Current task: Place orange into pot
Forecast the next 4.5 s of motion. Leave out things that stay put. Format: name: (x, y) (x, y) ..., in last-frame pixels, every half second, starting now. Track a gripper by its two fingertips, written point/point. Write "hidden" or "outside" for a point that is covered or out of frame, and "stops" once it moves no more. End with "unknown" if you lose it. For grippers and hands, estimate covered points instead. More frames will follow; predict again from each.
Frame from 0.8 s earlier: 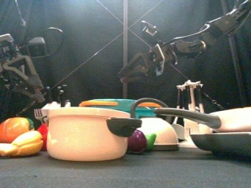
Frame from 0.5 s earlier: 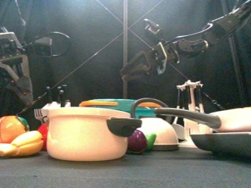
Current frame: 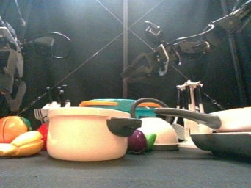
orange toy fruit: (13, 131) (13, 131) (13, 131) (13, 131) (14, 131) (30, 108) (59, 75) (74, 86) (83, 103) hidden
cream pot with gray handles: (89, 133) (89, 133) (89, 133) (89, 133) (89, 133) (89, 133) (89, 133) (89, 133) (85, 129) (83, 130)
left gripper: (5, 93)/(15, 111) (0, 110)/(11, 120) (0, 124)/(16, 126) (5, 131)/(21, 130) (5, 135)/(19, 132) (25, 107)/(32, 107) (57, 68)/(57, 75) (74, 82)/(71, 87) (82, 102)/(77, 105) (83, 104)/(73, 110)
right gripper: (122, 75)/(124, 80) (122, 77)/(125, 82) (122, 78)/(125, 84) (122, 80)/(125, 86) (122, 81)/(125, 86) (133, 75)/(134, 81) (137, 73)/(138, 79) stops

